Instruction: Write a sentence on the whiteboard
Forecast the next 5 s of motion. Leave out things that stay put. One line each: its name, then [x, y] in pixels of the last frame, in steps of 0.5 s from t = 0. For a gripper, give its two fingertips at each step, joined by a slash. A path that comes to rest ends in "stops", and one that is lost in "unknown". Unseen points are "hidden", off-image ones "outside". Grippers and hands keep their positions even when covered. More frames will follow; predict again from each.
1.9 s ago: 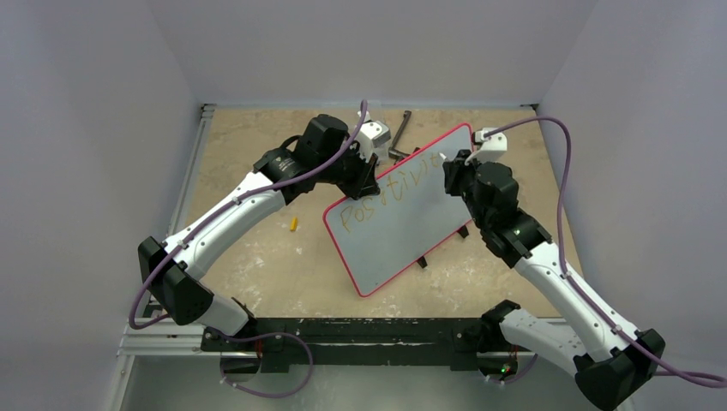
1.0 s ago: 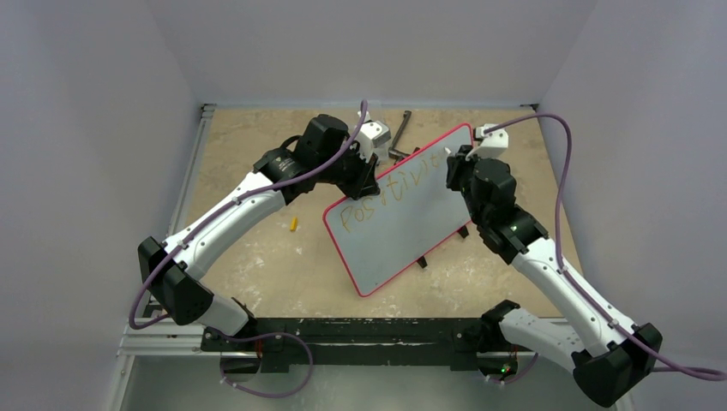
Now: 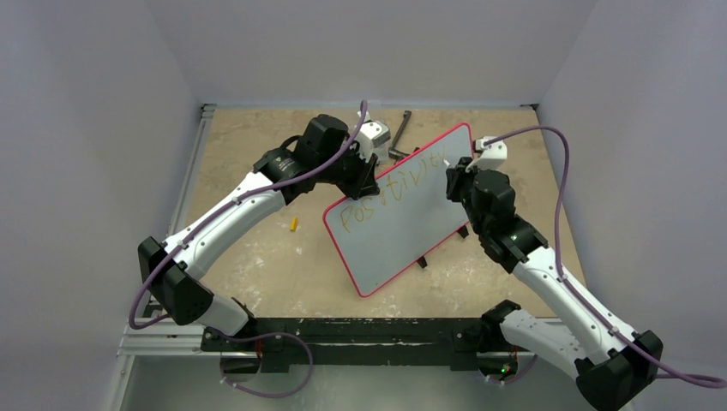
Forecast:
white marker pen: [451, 168] [451, 177] [452, 178] [454, 178] [439, 190] [417, 200] [399, 212] [386, 225] [374, 239] [367, 245] [368, 241]
robot's left gripper: [376, 188]/[378, 190] [375, 188]/[377, 190] [375, 188]/[377, 190] [376, 188]/[378, 190] [372, 192]/[374, 194] [367, 190]/[369, 192] [363, 186]/[365, 188] stops
robot's right gripper: [450, 169]/[453, 169] [450, 177]/[452, 177] [445, 179]/[448, 179] [456, 180]/[458, 179] [447, 188]/[450, 187] [419, 208]/[421, 207] [402, 214]/[404, 212] [382, 229]/[383, 228] [374, 238]/[375, 237] stops

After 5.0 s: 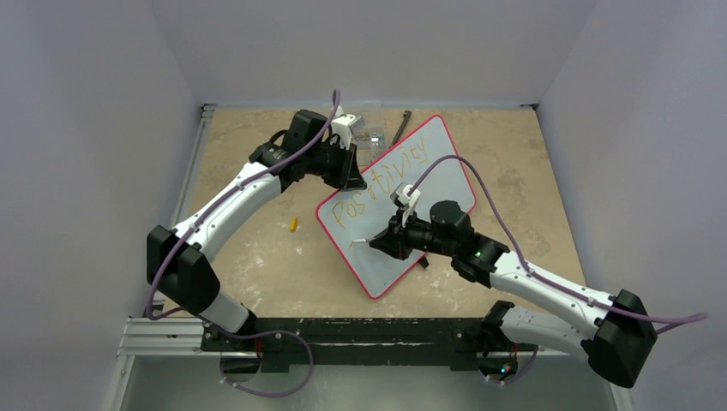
white marker pen: [368, 241] [369, 239] [371, 240] [373, 248] [374, 251] [377, 241] [369, 241] [365, 235] [367, 232] [375, 231] [381, 232]
robot's right gripper: [372, 240]/[373, 239] [373, 238]/[374, 236] [374, 239]/[375, 237] [375, 248]/[377, 246] [378, 251]/[380, 249] [381, 238]/[383, 236] [372, 241]/[373, 239] [364, 235]/[366, 233] [370, 231]/[371, 229] [386, 226]/[388, 224] [384, 232]/[386, 231]

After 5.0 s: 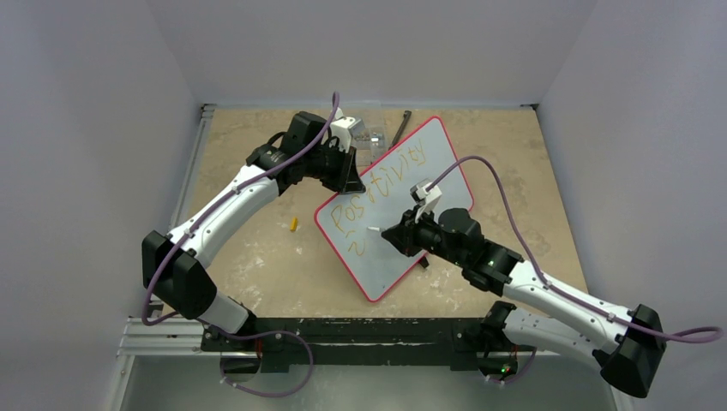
white marker pen: [382, 232] [378, 231] [380, 237] [383, 242] [378, 239] [378, 228] [385, 225] [389, 233] [396, 237] [400, 227] [405, 224]
robot's right gripper: [384, 232]/[386, 230] [380, 231]/[381, 229] [385, 241]/[386, 239] [387, 244]/[389, 243] [381, 238]/[383, 237] [381, 227]/[383, 225] [388, 225]/[390, 224] [393, 235]/[395, 234] [398, 240]/[400, 239] [403, 228]/[406, 227] [407, 224]/[410, 223]

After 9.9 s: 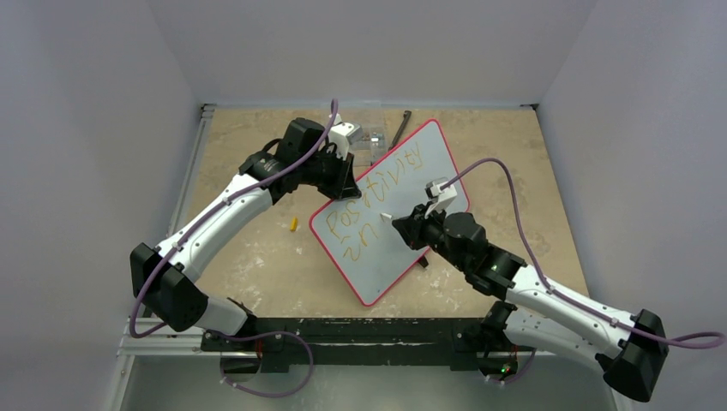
white marker pen: [393, 219] [399, 212] [398, 210] [391, 212] [391, 221] [396, 215] [400, 210] [402, 216] [408, 223] [405, 212] [403, 201]
robot's right gripper: [395, 220]/[397, 219] [401, 213]/[403, 212] [399, 211]/[401, 210] [391, 214]/[393, 213] [393, 224]/[395, 223] [401, 227]/[403, 226] [401, 211]/[403, 210] [405, 220]/[407, 220] [412, 226]/[415, 226] [416, 203]/[419, 203] [407, 200]/[409, 200]

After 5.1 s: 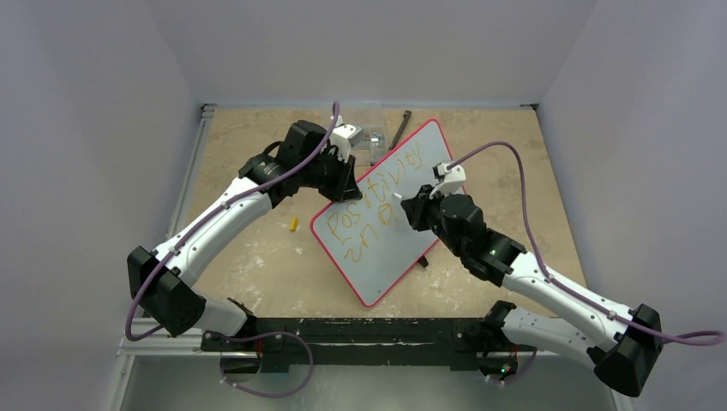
white marker pen: [402, 200] [403, 205] [412, 208] [414, 207] [411, 201] [418, 190] [414, 189] [414, 195] [415, 201] [418, 205] [422, 203]
robot's right gripper: [405, 201]/[407, 201] [404, 214]/[406, 213] [413, 212]/[416, 212] [418, 203]/[421, 203] [410, 202]/[412, 201] [420, 191]/[423, 191] [415, 189]/[417, 188] [411, 189]/[414, 188] [416, 202]/[418, 201] [419, 207]/[421, 207] [423, 205]/[426, 205]

